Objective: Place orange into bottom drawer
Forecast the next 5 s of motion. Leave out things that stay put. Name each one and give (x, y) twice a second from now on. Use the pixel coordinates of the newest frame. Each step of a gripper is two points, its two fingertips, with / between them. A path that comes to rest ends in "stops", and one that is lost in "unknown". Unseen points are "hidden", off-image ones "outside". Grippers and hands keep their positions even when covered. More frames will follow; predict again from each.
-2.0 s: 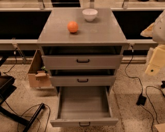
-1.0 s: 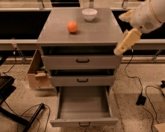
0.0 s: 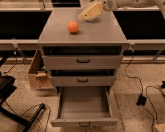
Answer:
robot gripper: (80, 18)/(90, 4) (79, 18)/(89, 4) (79, 19)/(88, 7) (80, 20)/(87, 10) (80, 22)/(86, 13) (79, 24)/(85, 15) (78, 26)/(84, 17) (75, 28)/(80, 20) (70, 30)/(75, 21) (66, 30)/(71, 22) (61, 31)/(67, 22)

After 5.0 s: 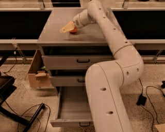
orange: (73, 27) (70, 28) (69, 28) (69, 28) (71, 24) (77, 16) (90, 5) (92, 34) (92, 58) (92, 75) (94, 81)
robot gripper: (61, 31)/(67, 22) (63, 30)/(66, 24) (64, 29)/(66, 25) (64, 29)/(66, 25) (65, 26)/(68, 20) (71, 18)/(74, 12) (83, 6)/(87, 1) (85, 36)/(87, 31) (85, 60)/(87, 55) (86, 76)/(88, 72) (89, 81)/(90, 78)

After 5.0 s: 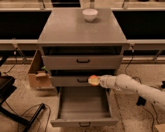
orange: (94, 81) (95, 78) (94, 81) (93, 87) (91, 93) (90, 99) (90, 103) (91, 108) (91, 110) stops
robot gripper: (89, 81)/(90, 78) (90, 78)/(92, 75) (89, 81)/(91, 78) (89, 87)/(90, 84) (87, 93)/(88, 91) (86, 98)/(87, 97) (85, 102)/(87, 101) (87, 107)/(88, 105) (87, 109)/(88, 107) stops

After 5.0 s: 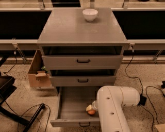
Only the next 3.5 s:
orange: (91, 111) (89, 110) stops
robot gripper: (86, 110)/(88, 108) (84, 109)/(87, 107) (82, 110)/(86, 106) (85, 110)/(89, 107) (90, 111)/(94, 107) (103, 106)/(107, 102) (116, 101)/(120, 98) (125, 104)/(129, 100)

